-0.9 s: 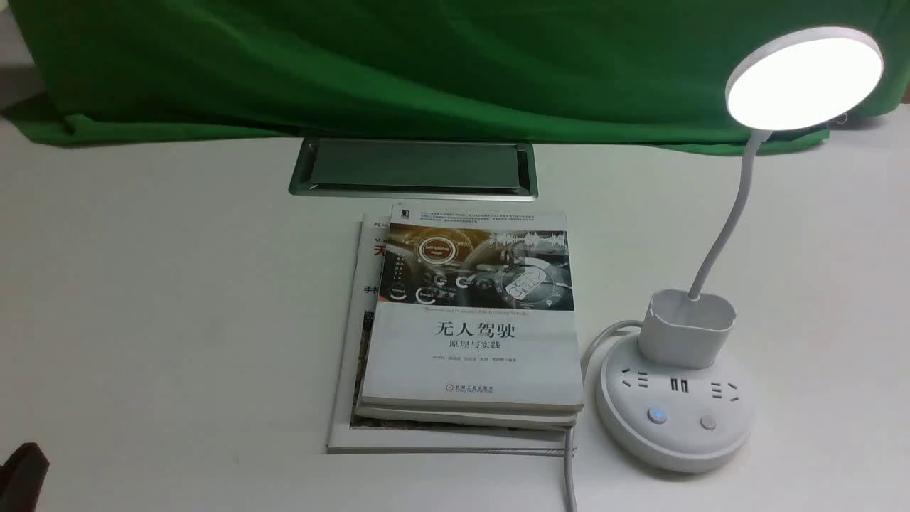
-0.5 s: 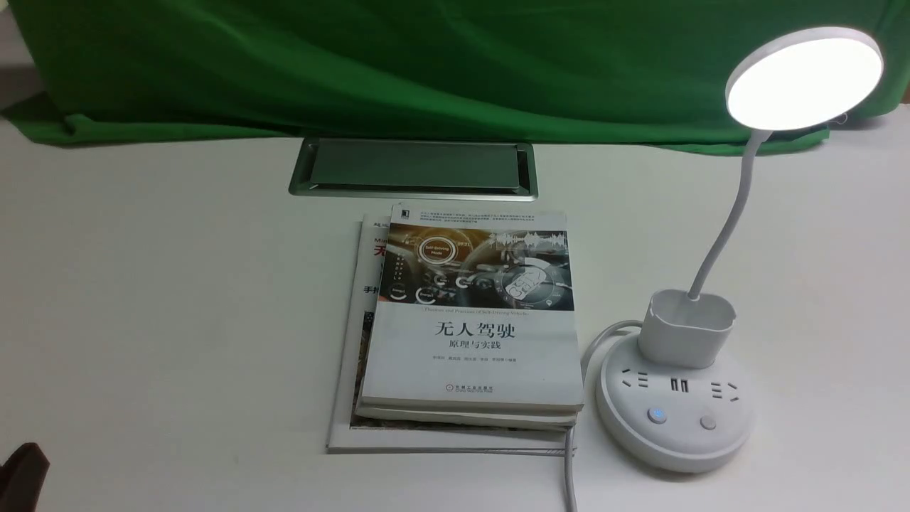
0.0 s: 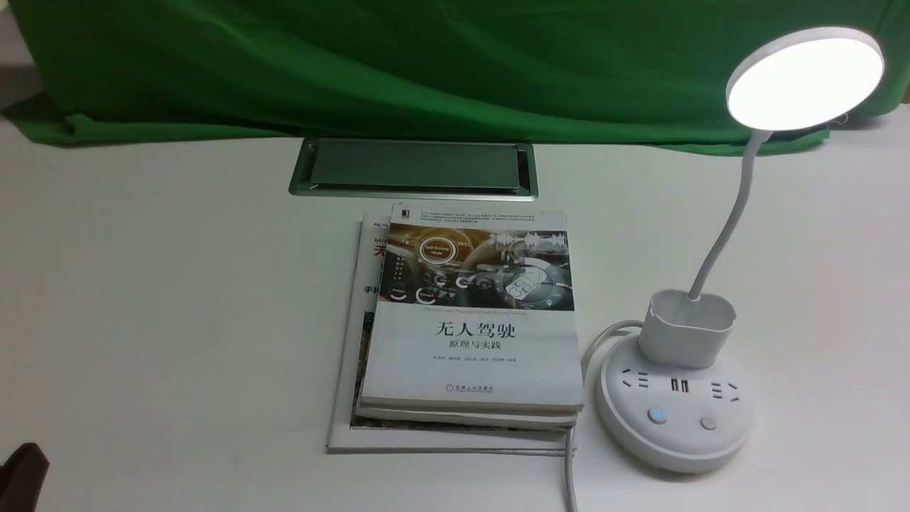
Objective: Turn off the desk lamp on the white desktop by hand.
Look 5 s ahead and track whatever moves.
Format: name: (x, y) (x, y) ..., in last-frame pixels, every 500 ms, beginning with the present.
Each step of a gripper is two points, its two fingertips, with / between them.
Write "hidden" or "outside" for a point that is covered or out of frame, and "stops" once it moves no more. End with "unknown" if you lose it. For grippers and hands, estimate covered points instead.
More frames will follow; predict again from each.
robot's right gripper: outside outside outside (746, 438)/(749, 437) (721, 425)/(725, 424) (726, 412)/(730, 411) (718, 393)/(722, 392) (717, 396)/(721, 396) (714, 407)/(717, 406) (718, 394)/(722, 393) (721, 419)/(724, 418)

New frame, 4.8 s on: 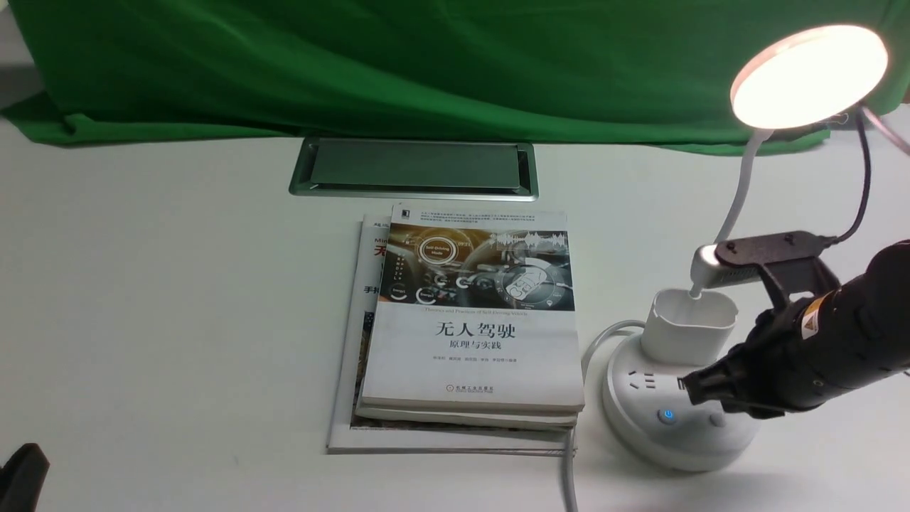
robot's right gripper: (725, 401)/(728, 401) (724, 415)/(727, 414) (714, 412)/(717, 411) (718, 406)/(721, 406) (736, 401)/(740, 400) (851, 425)/(855, 425) outside outside outside stops

